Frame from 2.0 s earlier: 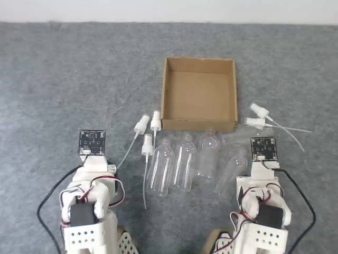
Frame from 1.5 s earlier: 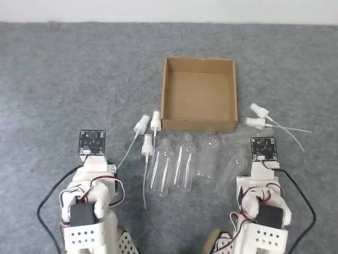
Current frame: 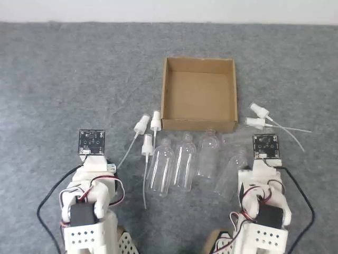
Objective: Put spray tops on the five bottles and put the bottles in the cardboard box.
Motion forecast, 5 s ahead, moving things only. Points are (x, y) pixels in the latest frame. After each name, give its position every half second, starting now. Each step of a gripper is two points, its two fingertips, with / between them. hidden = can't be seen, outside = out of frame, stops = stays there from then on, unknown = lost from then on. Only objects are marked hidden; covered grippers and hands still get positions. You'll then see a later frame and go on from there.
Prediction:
clear plastic bottle: (231, 174) (231, 174) (231, 174) (231, 174) (233, 177) (248, 179) (254, 183) (261, 187) (262, 190) (262, 190) (267, 194)
right gripper: (250, 165)/(255, 166) (258, 132)/(263, 132) (233, 148)/(238, 147) (223, 159)/(228, 158) (230, 161)/(234, 160) (252, 164)/(257, 164) (263, 167)/(268, 168) (274, 171)/(279, 172) (271, 180)/(276, 182) (267, 185)/(271, 186) (289, 190)/(293, 194)

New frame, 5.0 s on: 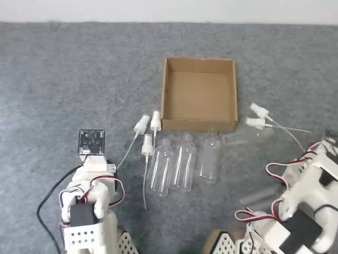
clear plastic bottle: (267, 194) (267, 199) (264, 200) (263, 201) (263, 201) (265, 203) (267, 208) (268, 209) (268, 210) stops
right gripper: (289, 190)/(293, 194) (286, 194)/(290, 197) (281, 177)/(286, 179) (255, 182)/(260, 182) (249, 188)/(254, 187) (270, 191)/(275, 191) (271, 194)/(276, 195) (261, 191)/(267, 189) (251, 187)/(259, 183) (254, 193)/(263, 187) (256, 198)/(267, 190)

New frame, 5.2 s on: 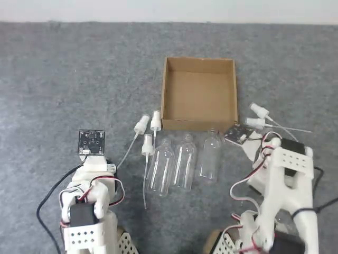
clear plastic bottle: (269, 212) (269, 212) (269, 213) (274, 219) (265, 213) (256, 206) (260, 203) (270, 202) (281, 201) (282, 197) (281, 195)
right gripper: (257, 201)/(269, 192) (275, 211)/(288, 194) (293, 220)/(304, 197) (292, 226)/(302, 207) (287, 226)/(295, 210) (262, 218)/(267, 198) (250, 210)/(256, 189) (263, 207)/(275, 189) (277, 204)/(293, 188) (282, 204)/(290, 185) (285, 206)/(285, 184)

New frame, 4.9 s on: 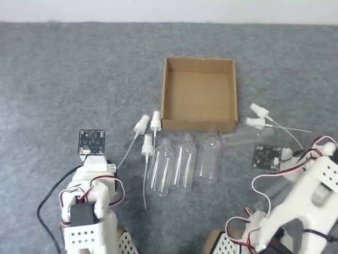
clear plastic bottle: (281, 194) (281, 198) (286, 194) (317, 151) (322, 156) (322, 156) (314, 137) (313, 143) (311, 148) (312, 145) (284, 141)
white spray top: (270, 125) (270, 125) (270, 125) (270, 125) (270, 125) (270, 125) (270, 125) (270, 125) (267, 125) (262, 124) (262, 124)
left gripper: (99, 162)/(104, 162) (99, 162)/(104, 162) (99, 162)/(104, 162) (99, 162)/(104, 162) (99, 162)/(104, 162) (99, 162)/(104, 162) (99, 162)/(104, 162) (99, 162)/(104, 162) (99, 162)/(104, 162) (90, 163)/(95, 164) (80, 154)/(85, 155)
right gripper: (285, 205)/(285, 183) (283, 208)/(284, 188) (283, 203)/(291, 185) (312, 161)/(330, 150) (314, 164)/(331, 152) (314, 162)/(331, 151) (306, 142)/(324, 131) (307, 149)/(323, 138) (304, 153)/(320, 142) (304, 151)/(321, 140) (276, 147)/(293, 135)

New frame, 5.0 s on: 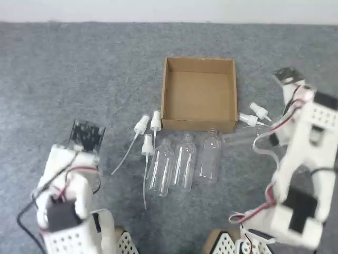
clear plastic bottle: (284, 141) (280, 159) (290, 164) (296, 165) (307, 163) (310, 162) (307, 157) (309, 159) (302, 139) (246, 111) (168, 125)
white spray top: (134, 138) (134, 138) (132, 137) (128, 136) hidden hidden hidden hidden hidden hidden (90, 86)
left gripper: (80, 154)/(85, 155) (108, 122)/(121, 126) (128, 117)/(144, 123) (128, 122)/(140, 126) (117, 127)/(126, 130) (115, 133)/(123, 136) (115, 134)/(123, 137) (115, 134)/(123, 137) (107, 123)/(116, 125) (83, 90)/(95, 89) (67, 61)/(82, 55)
right gripper: (276, 147)/(293, 135) (272, 165)/(290, 154) (282, 170)/(299, 159) (288, 172)/(306, 160) (298, 169)/(316, 158) (302, 168)/(320, 156) (298, 163)/(316, 151) (300, 164)/(318, 153) (294, 144)/(312, 134) (237, 116)/(256, 106) (159, 131)/(178, 117)

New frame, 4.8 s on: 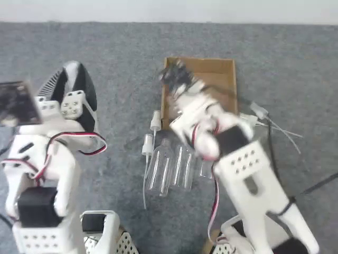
clear plastic bottle: (178, 114) (153, 143) (150, 139) (150, 139) (151, 138) (151, 133) (150, 132) (150, 132) (150, 132) (152, 125) (156, 112)
white spray top: (84, 93) (98, 75) (104, 76) (110, 85) (127, 101) (140, 109) (140, 110) (142, 112) (144, 114) (146, 105) (150, 89)
left gripper: (65, 68)/(80, 64) (69, 50)/(84, 42) (78, 51)/(92, 44) (85, 59)/(99, 52) (108, 75)/(121, 70) (125, 84)/(139, 82) (126, 82)/(141, 83) (124, 80)/(136, 81) (121, 76)/(129, 77) (124, 83)/(134, 87) (131, 95)/(148, 104)
right gripper: (170, 121)/(189, 108) (143, 147)/(162, 131) (139, 143)/(159, 127) (139, 144)/(159, 127) (140, 143)/(158, 123) (139, 136)/(154, 112) (137, 135)/(154, 113) (136, 133)/(155, 113) (136, 131)/(155, 114) (137, 121)/(158, 106) (140, 107)/(163, 93)

